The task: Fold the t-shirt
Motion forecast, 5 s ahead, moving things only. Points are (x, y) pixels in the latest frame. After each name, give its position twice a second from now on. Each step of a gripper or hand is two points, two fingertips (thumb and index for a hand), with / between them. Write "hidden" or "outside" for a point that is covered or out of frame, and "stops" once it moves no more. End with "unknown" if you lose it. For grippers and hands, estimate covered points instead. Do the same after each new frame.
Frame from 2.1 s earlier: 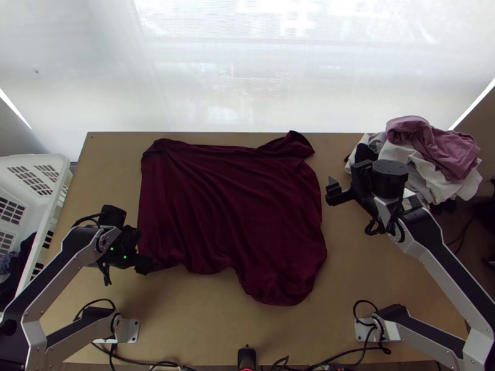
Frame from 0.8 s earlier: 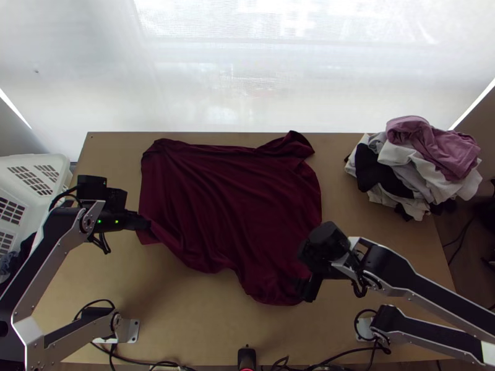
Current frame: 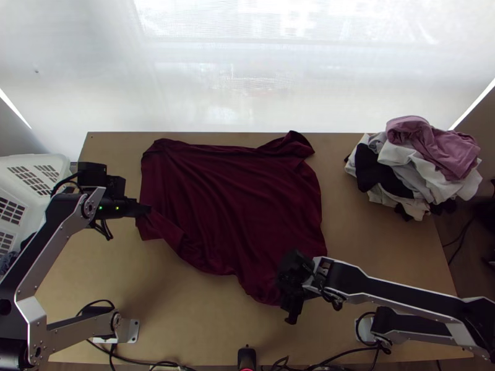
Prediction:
maroon t-shirt: (237, 212) (236, 209) (233, 199) (232, 198) (232, 198) (232, 198) (232, 198) (232, 197) (233, 195) (233, 193) (238, 186)
robot's left gripper: (139, 209)/(139, 209) (139, 209)/(139, 209) (139, 215)/(139, 215) (142, 220)/(142, 220) (146, 220)/(146, 220) (147, 220)/(147, 220) (147, 221)/(147, 221) (145, 221)/(145, 221) (135, 219)/(135, 219) (120, 213)/(120, 213) (109, 204)/(109, 204)
robot's right gripper: (276, 304)/(281, 288) (276, 272)/(276, 271) (283, 224)/(283, 224) (280, 220)/(295, 207) (283, 245)/(298, 228) (282, 263)/(294, 249) (277, 249)/(283, 243) (281, 237)/(281, 237) (305, 230)/(305, 230) (324, 223)/(324, 223) (344, 217)/(344, 217)

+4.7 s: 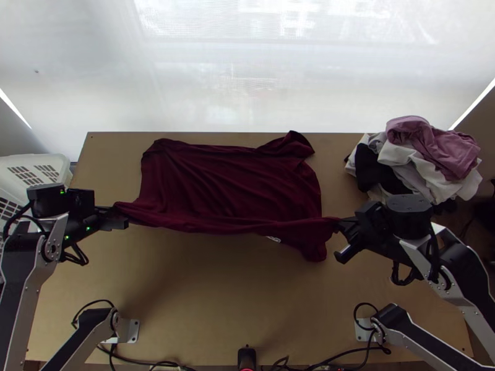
maroon t-shirt: (234, 192) (241, 183) (246, 180) (232, 204) (231, 251) (237, 252) (244, 266) (243, 292) (239, 281) (238, 248) (238, 237)
robot's left gripper: (116, 210)/(116, 210) (99, 193)/(99, 193) (59, 163)/(59, 163) outside outside outside outside outside outside (66, 172)/(66, 172) (106, 144)/(106, 144)
robot's right gripper: (332, 222)/(332, 222) (355, 207)/(355, 207) (406, 169)/(406, 169) outside outside outside outside outside outside (433, 141)/(433, 141) (366, 124)/(366, 124)

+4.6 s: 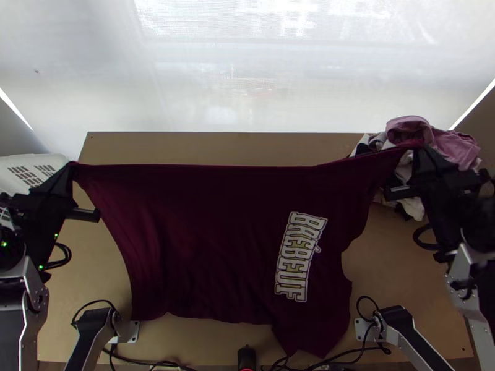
maroon t-shirt: (238, 241) (238, 236) (238, 230) (237, 224) (234, 219) (233, 217) (233, 220) (233, 223) (233, 228) (234, 233) (235, 235)
hand on the right: outside outside outside (308, 370)/(319, 362) (295, 369)/(313, 355) (294, 368)/(312, 353) outside outside outside outside outside
robot's left gripper: (74, 165)/(74, 165) (112, 143)/(112, 143) (130, 136)/(130, 136) (139, 134)/(139, 134) (141, 134)/(141, 134) (144, 131)/(144, 131) (142, 138)/(142, 138) (139, 154)/(139, 154) (136, 163)/(136, 163) (134, 177)/(134, 177) (134, 192)/(134, 192)
robot's right gripper: (415, 137)/(415, 137) (358, 122)/(358, 122) (334, 117)/(334, 117) (324, 112)/(324, 112) (317, 113)/(317, 113) (314, 112)/(314, 112) (317, 122)/(317, 122) (318, 138)/(318, 138) (318, 161)/(318, 161) (323, 182)/(323, 182) (326, 197)/(326, 197)

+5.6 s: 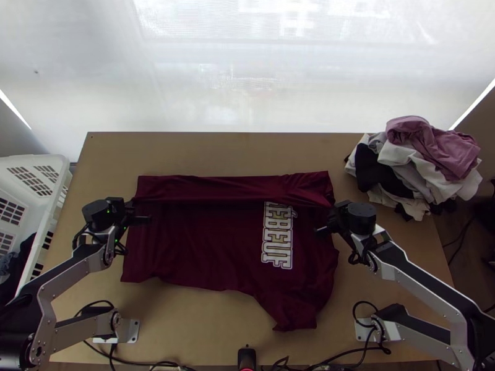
robot's left gripper: (134, 202)/(134, 202) (135, 206)/(135, 206) (129, 213)/(144, 215) (129, 241)/(152, 244) (120, 261)/(143, 264) (124, 269)/(137, 272) (129, 261)/(129, 261) (129, 250)/(129, 250) stops
robot's right gripper: (328, 207)/(328, 207) (328, 210)/(328, 210) (315, 221)/(337, 210) (315, 223)/(340, 208) (317, 241)/(341, 225) (318, 245)/(342, 228) (316, 257)/(337, 237) (317, 313)/(327, 284) (310, 331)/(317, 306) (302, 330)/(309, 315) (298, 310)/(298, 310)

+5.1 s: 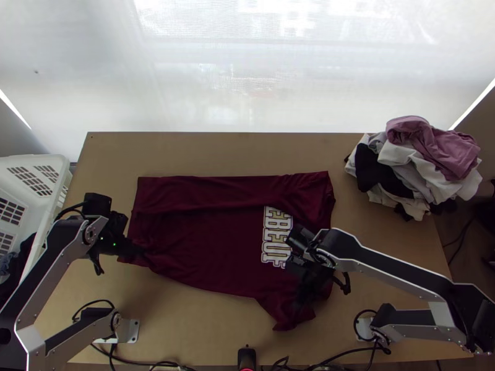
maroon t-shirt: (236, 236) (235, 231) (235, 225) (235, 218) (234, 214) (234, 214) (234, 214) (234, 214) (234, 214) (234, 212) (234, 208)
robot's left gripper: (130, 251)/(130, 251) (125, 248)/(125, 248) (124, 241)/(124, 241) (124, 232)/(124, 232) (126, 233)/(126, 233) (114, 227)/(135, 229) (110, 238)/(129, 240) (116, 241)/(127, 242) (121, 242)/(121, 242) (116, 227)/(116, 227) (120, 216)/(120, 216)
robot's right gripper: (298, 304)/(298, 304) (301, 267)/(301, 267) (303, 242)/(303, 242) (306, 218)/(306, 218) (305, 205)/(305, 205) (303, 205)/(303, 205) (302, 206)/(302, 206) (303, 206)/(303, 206) (304, 205)/(304, 205) (306, 193)/(306, 193) (305, 175)/(305, 175)

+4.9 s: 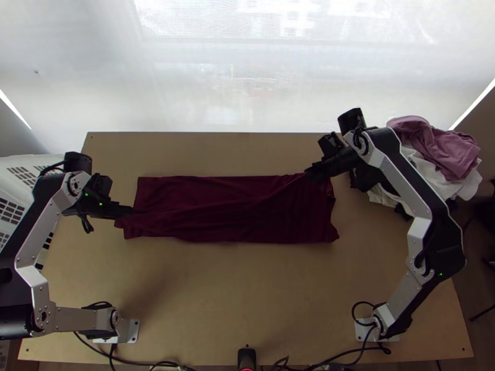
robot's left gripper: (119, 218)/(119, 218) (124, 202)/(124, 202) (127, 186)/(127, 186) (134, 181)/(134, 181) (139, 178)/(139, 178) (125, 180)/(146, 180) (120, 191)/(144, 191) (126, 198)/(149, 196) (130, 202)/(152, 200) (147, 205)/(153, 205) (150, 204)/(151, 204)
robot's right gripper: (305, 178)/(305, 178) (308, 166)/(308, 166) (312, 165)/(312, 165) (312, 160)/(312, 160) (310, 161)/(310, 161) (303, 161)/(322, 160) (284, 167)/(305, 163) (268, 194)/(288, 185) (266, 202)/(286, 193) (266, 205)/(285, 195) (265, 208)/(285, 198)

